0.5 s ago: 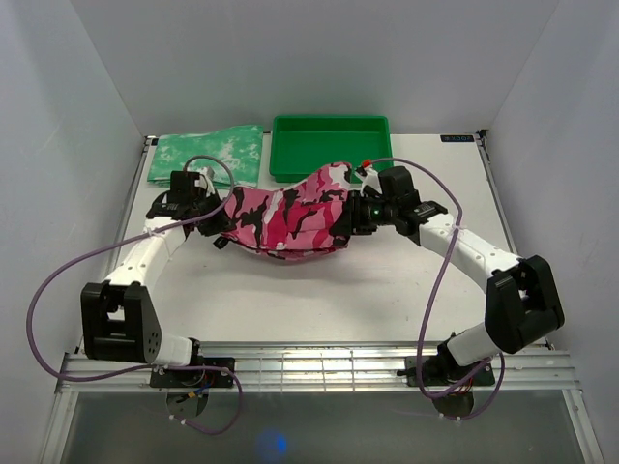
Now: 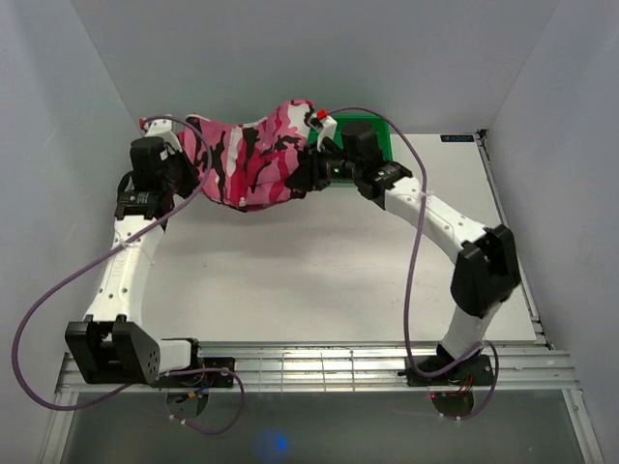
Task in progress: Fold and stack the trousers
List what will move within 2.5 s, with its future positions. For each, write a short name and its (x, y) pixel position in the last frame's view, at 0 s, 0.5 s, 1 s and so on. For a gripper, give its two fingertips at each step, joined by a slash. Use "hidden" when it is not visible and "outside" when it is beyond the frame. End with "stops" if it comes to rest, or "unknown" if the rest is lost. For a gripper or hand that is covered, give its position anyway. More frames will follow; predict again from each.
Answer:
pink camouflage trousers: (248, 160) (206, 130) (201, 140) (198, 149) stops
robot's left gripper: (193, 171)/(194, 171) (152, 144)/(153, 144) (153, 162)/(154, 162) (125, 158)/(148, 145) (133, 141)/(162, 135) (237, 198)/(263, 204)
robot's right gripper: (286, 182)/(291, 180) (248, 154)/(252, 152) (242, 170)/(254, 163) (256, 144)/(276, 135) (291, 125)/(313, 109) (399, 218)/(427, 208)

